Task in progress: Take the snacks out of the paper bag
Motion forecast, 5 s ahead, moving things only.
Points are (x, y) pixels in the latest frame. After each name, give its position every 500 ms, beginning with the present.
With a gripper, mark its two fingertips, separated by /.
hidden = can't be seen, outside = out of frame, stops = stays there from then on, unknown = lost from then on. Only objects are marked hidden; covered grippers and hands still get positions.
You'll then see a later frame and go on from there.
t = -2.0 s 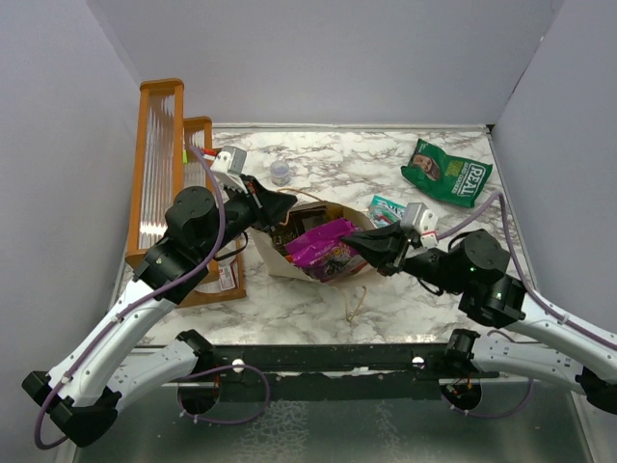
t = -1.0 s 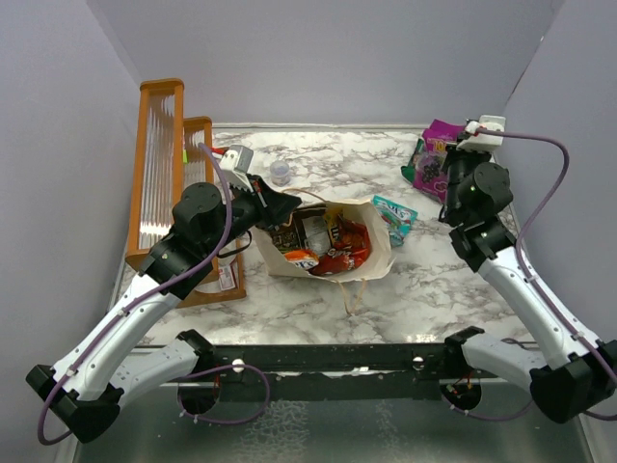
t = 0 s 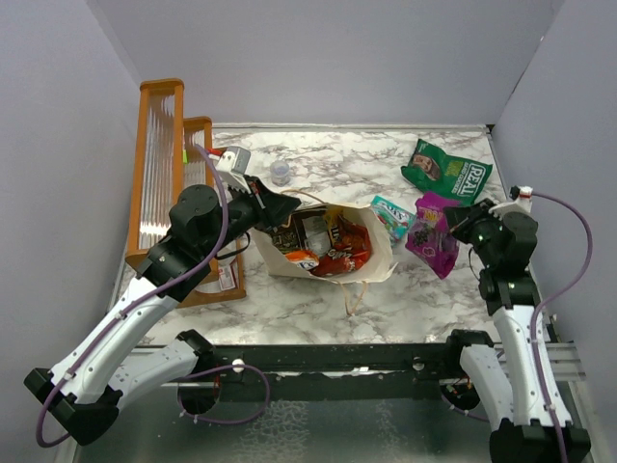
paper bag: (323, 243) (323, 258) (313, 261) (299, 265) (286, 269) (293, 252) (300, 233) (307, 219) (316, 248) (313, 248) (310, 250)
purple candy bag: (434, 233) (438, 246) (438, 248) stops
red Doritos bag: (343, 250) (343, 260) (334, 267) (322, 275) (310, 283) (313, 256) (316, 225) (320, 203) (332, 238) (329, 239) (323, 244)
brown chip bag: (303, 231) (302, 243) (298, 244) (294, 246) (290, 247) hidden hidden hidden hidden hidden hidden
orange snack packet: (300, 260) (301, 269) (292, 271) (281, 272) (270, 274) hidden hidden hidden (308, 261) (306, 262) (304, 264)
yellow M&M's packet: (333, 223) (335, 235) hidden hidden hidden hidden hidden hidden hidden hidden hidden
small light-green packet: hidden (281, 258) (277, 259) (270, 259) (264, 259) hidden hidden hidden hidden hidden hidden
robot's left gripper: (300, 199)/(300, 199) (312, 208)/(312, 208) (318, 222)/(318, 222) (317, 223)/(317, 223) (284, 191)/(284, 191) (298, 148)/(298, 148) (302, 122)/(302, 122) (322, 156)/(322, 156) (342, 179)/(342, 179) (334, 198)/(334, 198) (330, 208)/(330, 208)
robot's right gripper: (446, 207)/(447, 208) (442, 221)/(443, 222) (456, 220)/(465, 227) (434, 182)/(455, 185) (381, 205)/(397, 193) (376, 204)/(392, 191) (380, 209)/(396, 196) (380, 217)/(395, 202) (367, 251)/(376, 233) (345, 268)/(353, 243) (336, 241)/(343, 222)

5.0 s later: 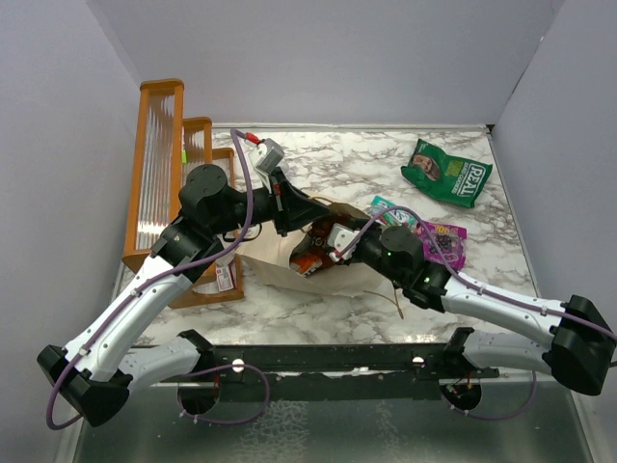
paper bag: (310, 250) (310, 245) (311, 242) (312, 246) (314, 245) (316, 244) (318, 241) (318, 240) stops
red Doritos bag: (323, 244) (325, 241) (326, 241) (323, 246) (343, 245) (372, 242) (430, 209) (428, 157) (425, 143) (431, 157) (438, 168)
robot's left gripper: (330, 209)/(330, 209) (330, 210)/(330, 210) (328, 210)/(328, 210) (323, 207)/(323, 207) (318, 205)/(318, 205) (308, 197)/(308, 197) (301, 197)/(301, 197) (299, 198)/(299, 198) (295, 201)/(295, 201) (294, 202)/(294, 202) (299, 206)/(299, 206)
robot's right gripper: (335, 236)/(344, 217) (333, 224)/(341, 205) (327, 220)/(330, 214) (328, 222)/(329, 220) (358, 227)/(359, 226) (382, 213)/(383, 212) (468, 144)/(470, 143) (437, 110)/(439, 110) (419, 115)/(421, 115) (457, 119)/(458, 119) (466, 156)/(467, 157)

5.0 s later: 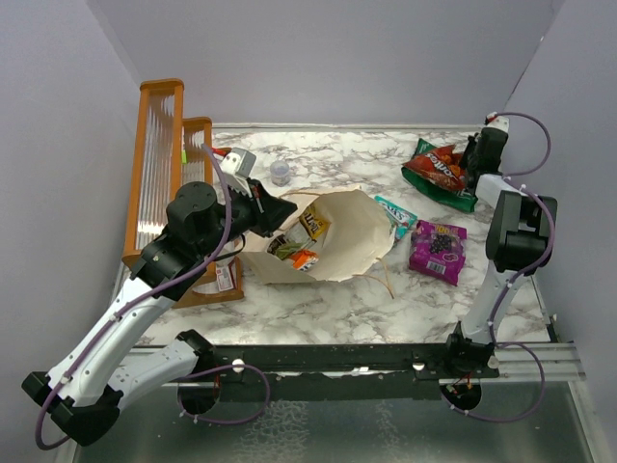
paper bag: (318, 235) (325, 241) (326, 239) (311, 239) (299, 220) (292, 207) (306, 202) (305, 214) (294, 244) (292, 240) (288, 244)
red Doritos bag: (438, 168) (441, 170) (446, 176) (452, 174) stops
brown chip bag: (292, 235) (294, 241) (292, 241) (290, 231) (283, 226) (281, 208) (293, 188) (298, 191) (301, 214) stops
orange snack packet: (302, 259) (302, 264) (300, 260) (294, 254) (289, 256) (294, 235) (298, 221) (293, 223) (277, 239) (277, 238) (270, 240)
yellow M&M's packet: (313, 222) (318, 230) (317, 231) (317, 225) (315, 224) (295, 206) (315, 183) (324, 189) (328, 220) (331, 220) hidden
small light-green packet: (285, 247) hidden hidden (282, 244) (282, 243) hidden (294, 198) (292, 205) (288, 221) (288, 220) hidden
robot's left gripper: (297, 205)/(297, 205) (312, 226)/(312, 226) (305, 239)/(305, 239) (284, 224)/(284, 224) (285, 160)/(285, 160) (274, 113)/(274, 113) (293, 96)/(293, 96) (314, 156)/(314, 156) (310, 180)/(310, 180) (300, 172)/(300, 172) (296, 174)/(296, 174)
robot's right gripper: (465, 155)/(466, 156) (449, 148)/(467, 153) (446, 152)/(473, 159) (373, 188)/(394, 183) (376, 195)/(399, 188) (387, 198)/(412, 189) (389, 201)/(414, 192) (379, 238)/(394, 212) (369, 264)/(373, 230) (313, 290)/(313, 257) (287, 261)/(294, 232)

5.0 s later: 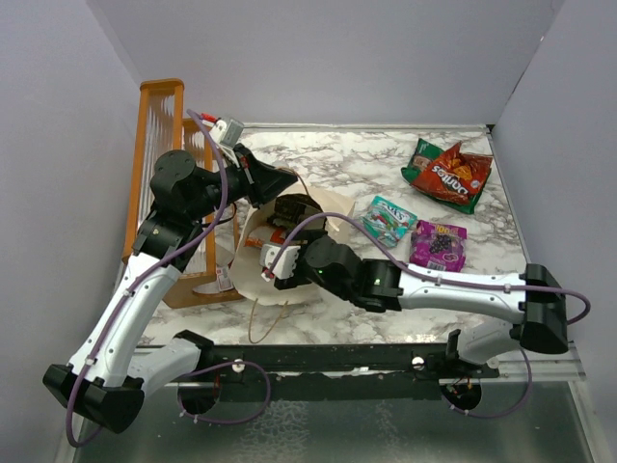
brown chip bag: (298, 214) (295, 215) (300, 216) (292, 220) (288, 220) stops
orange snack packet: (270, 240) (269, 242) (278, 249) (272, 255) (270, 257) stops
robot's right gripper: (287, 258)/(294, 230) (300, 247)/(307, 220) (319, 247)/(326, 219) (291, 248)/(294, 222) (281, 229)/(284, 207) (281, 222)/(282, 204) (282, 249)/(287, 220) (276, 249)/(282, 225) (282, 221)/(287, 198) (283, 212)/(285, 197) (275, 205)/(275, 203)

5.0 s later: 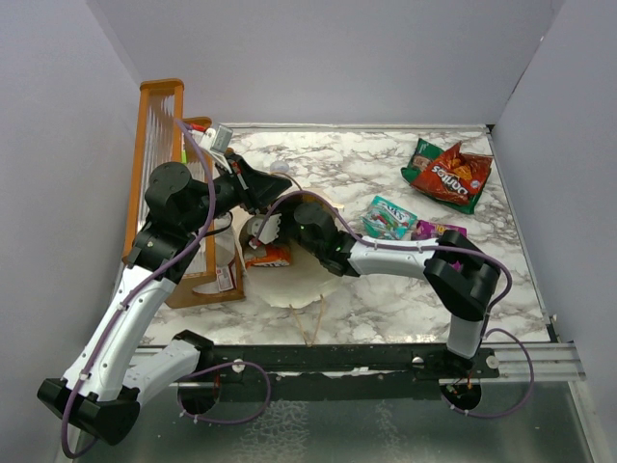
brown chip bag: (284, 222) (288, 221) (284, 227) (317, 200) (364, 162) (404, 113) (401, 125) (382, 130) (413, 144) (441, 138) (436, 160)
robot's left gripper: (290, 179)/(290, 179) (284, 175)/(284, 175) (275, 169)/(275, 169) (274, 169)/(274, 169) (274, 170)/(274, 170) stops
robot's right gripper: (275, 205)/(276, 203) (277, 206)/(277, 205) (280, 206)/(280, 205) (295, 204)/(295, 202) (333, 167)/(334, 165) (438, 54)/(441, 53) (437, 82)/(439, 81) (408, 105)/(409, 106) (433, 129)/(434, 130) (455, 128)/(456, 129) (466, 167)/(467, 168)

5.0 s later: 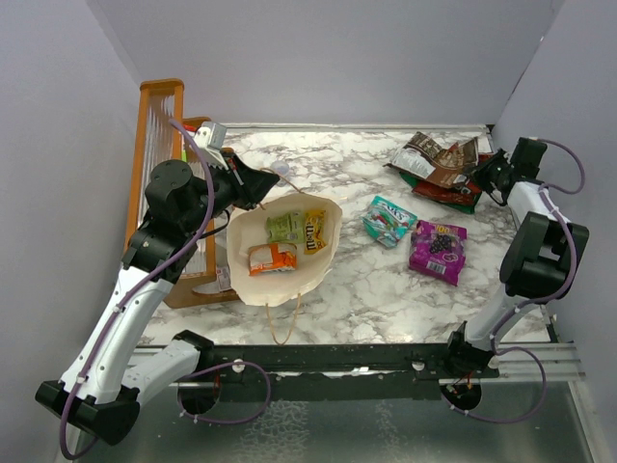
paper bag: (282, 248) (282, 247) (281, 236) (289, 222) (298, 224) (294, 264) stops
brown chip bag: (436, 162) (428, 160) (422, 152) stops
orange snack packet: (273, 258) (273, 258) (273, 256) (284, 245) (293, 239) (288, 271) (286, 271) (285, 270) (285, 265) stops
yellow M&M's packet: (314, 231) (314, 231) (314, 229) (306, 213) (294, 210) (313, 237) (313, 237) (311, 235) stops
small light-green packet: (285, 228) (285, 228) (285, 226) (283, 219) hidden (295, 239) (294, 239) (292, 237) (291, 236) hidden hidden
robot's left gripper: (277, 174)/(277, 174) (277, 174)/(277, 174) (279, 148)/(279, 148) (278, 120)/(278, 120) (298, 179)/(298, 179) (309, 189)/(309, 189) (307, 197)/(307, 197) (304, 201)/(304, 201) stops
robot's right gripper: (462, 173)/(463, 174) (450, 178)/(457, 186) (430, 149)/(447, 155) (406, 166)/(423, 164) (369, 205)/(380, 189) (334, 274)/(335, 247) (301, 314)/(293, 288) (293, 298)/(288, 283) (290, 294)/(285, 280) (282, 290)/(277, 278) (282, 282)/(281, 279)

